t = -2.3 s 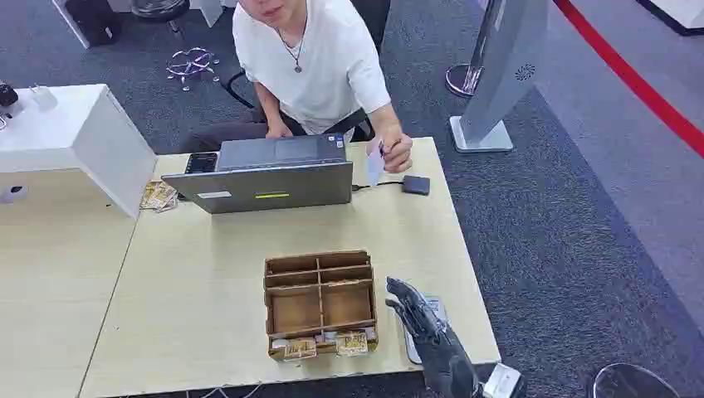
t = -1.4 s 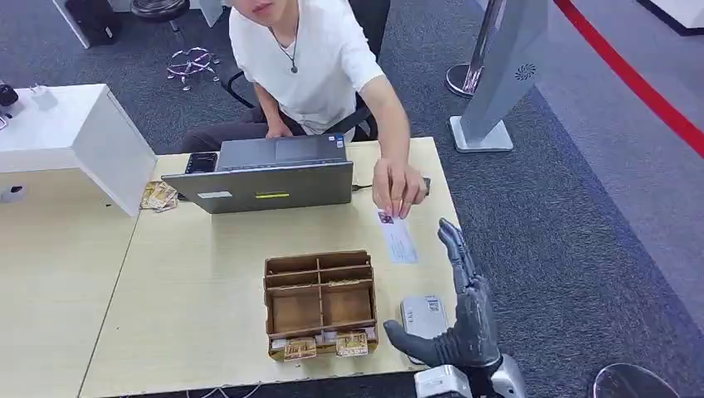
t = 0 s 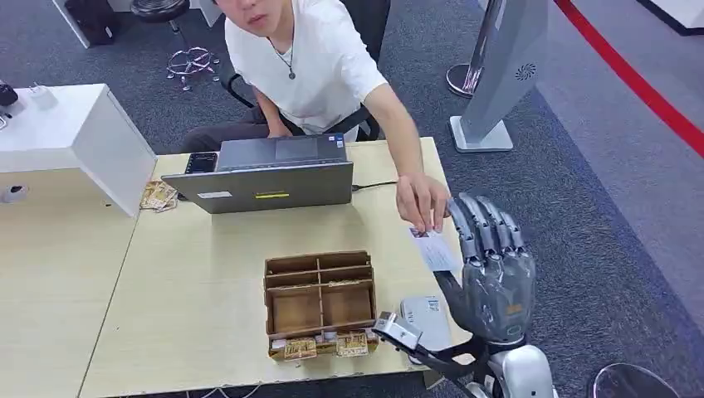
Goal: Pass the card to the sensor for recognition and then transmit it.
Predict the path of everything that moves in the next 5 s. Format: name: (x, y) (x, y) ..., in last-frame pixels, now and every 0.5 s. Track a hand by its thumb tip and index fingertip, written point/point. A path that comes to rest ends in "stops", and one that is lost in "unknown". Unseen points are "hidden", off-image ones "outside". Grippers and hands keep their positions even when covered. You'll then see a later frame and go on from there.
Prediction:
white ID card: (433, 248) (439, 241) (425, 260) (426, 273) (428, 286) (429, 300) (430, 312) (431, 316) (433, 318) (436, 320) (439, 320)
robot hand: (438, 270)/(450, 202) (438, 249)/(445, 229) (424, 263)/(425, 252) (425, 274)/(429, 264) (427, 287)/(434, 278) (428, 300)/(438, 293) (430, 312)/(441, 306) (432, 317)/(443, 309) (436, 319)/(447, 311) (439, 322)/(450, 313) (441, 323)/(452, 313)
human hand on the right: (418, 229)/(427, 230) (428, 237)/(434, 230) (332, 116)/(332, 102) (300, 120)/(299, 113) (305, 128)/(303, 122) (313, 126)/(311, 122) (319, 125)/(317, 121) stops

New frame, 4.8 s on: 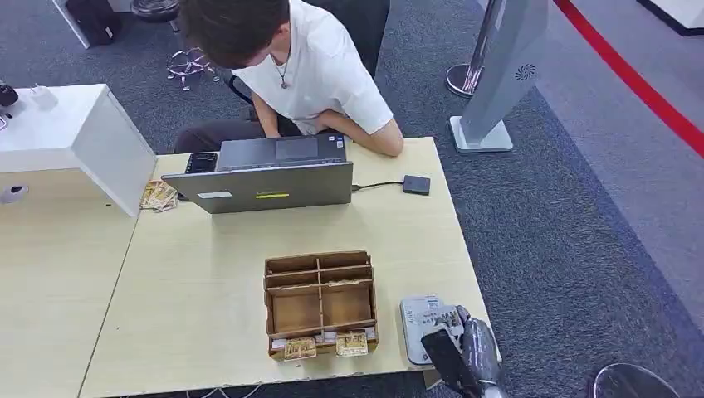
white ID card: (438, 320) (441, 319) (442, 318) (442, 316) (444, 314) (448, 309) (456, 295) (451, 278) (438, 255) (426, 228) (414, 202)
robot hand: (441, 323)/(452, 313) (441, 323)/(452, 313) (441, 322)/(452, 313) (440, 318)/(452, 311) (441, 316)/(453, 308) (446, 311)/(459, 301) (453, 294)/(463, 286) (449, 277)/(459, 270) (435, 256)/(444, 248) (421, 237)/(431, 220) (406, 241)/(429, 188)
human hand on the right: (319, 125)/(317, 121) (319, 125)/(317, 121) (319, 126)/(317, 121) (319, 126)/(317, 122) (319, 126)/(317, 122) (318, 126)/(316, 122) (316, 128)/(313, 125) (315, 126)/(314, 118) (349, 137)/(363, 115) (395, 225)/(429, 219) (398, 196)/(418, 208)

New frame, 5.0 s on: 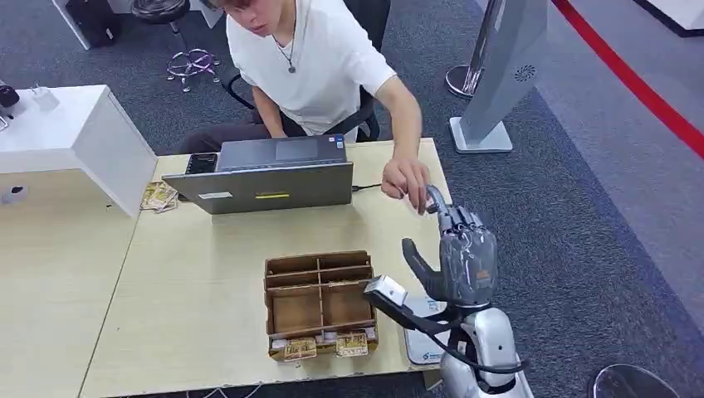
white ID card: (414, 202) (293, 124) hidden hidden hidden hidden hidden hidden hidden hidden hidden
robot hand: (406, 241)/(429, 188) (402, 257)/(456, 188) (444, 283)/(491, 203) (484, 297)/(527, 222) (514, 307)/(554, 241) (499, 312)/(538, 255) (414, 318)/(473, 254) (372, 330)/(404, 258) (363, 325)/(371, 257) (354, 322)/(352, 257) (350, 316)/(345, 254)
human hand on the right: (398, 196)/(418, 208) (296, 122)/(297, 131) (290, 117)/(289, 124) (303, 120)/(303, 128) (311, 121)/(313, 130) (309, 122)/(310, 131) (309, 121)/(310, 131) (309, 121)/(310, 130) (307, 120)/(308, 130) (304, 120)/(304, 131) (301, 120)/(302, 131)

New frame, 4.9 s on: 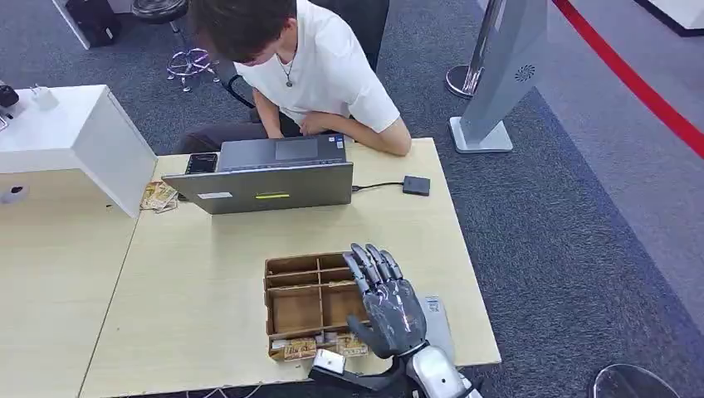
small yellow card: (343, 283) (343, 283) (343, 283) (343, 283) (343, 285) (345, 287) (345, 284) (341, 279) (336, 274) (336, 231) (337, 189)
robot hand: (350, 319)/(345, 254) (350, 307)/(342, 256) (345, 304)/(337, 267) (342, 303)/(334, 271) (340, 301)/(334, 278) (339, 294)/(335, 279) (338, 287)/(336, 276) (334, 283)/(333, 271) (330, 279)/(329, 267) (331, 236)/(330, 223) (332, 194)/(331, 179)
human hand on the right: (301, 120)/(303, 131) (300, 120)/(301, 131) (304, 120)/(305, 131) (306, 120)/(308, 131) (308, 120)/(309, 131) (308, 120)/(309, 131) (306, 120)/(307, 131) (301, 117)/(302, 128) (290, 109)/(296, 121) (331, 146)/(339, 158) (371, 183)/(383, 195)

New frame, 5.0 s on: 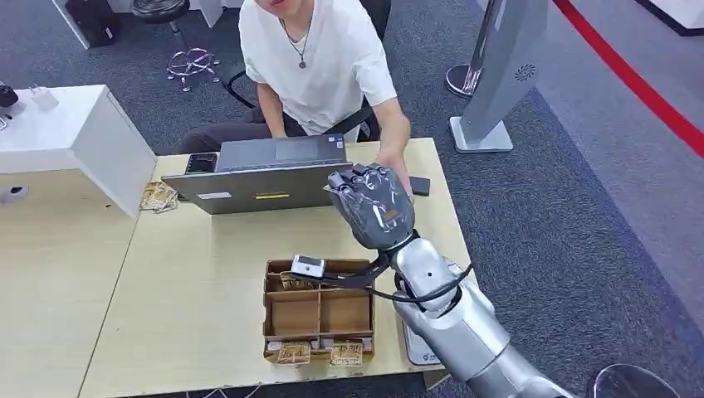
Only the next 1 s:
robot hand: (332, 194)/(331, 179) (337, 207)/(344, 168) (342, 220)/(357, 157)
human hand on the right: (371, 183)/(383, 195) (329, 144)/(337, 158) (287, 105)/(292, 120)

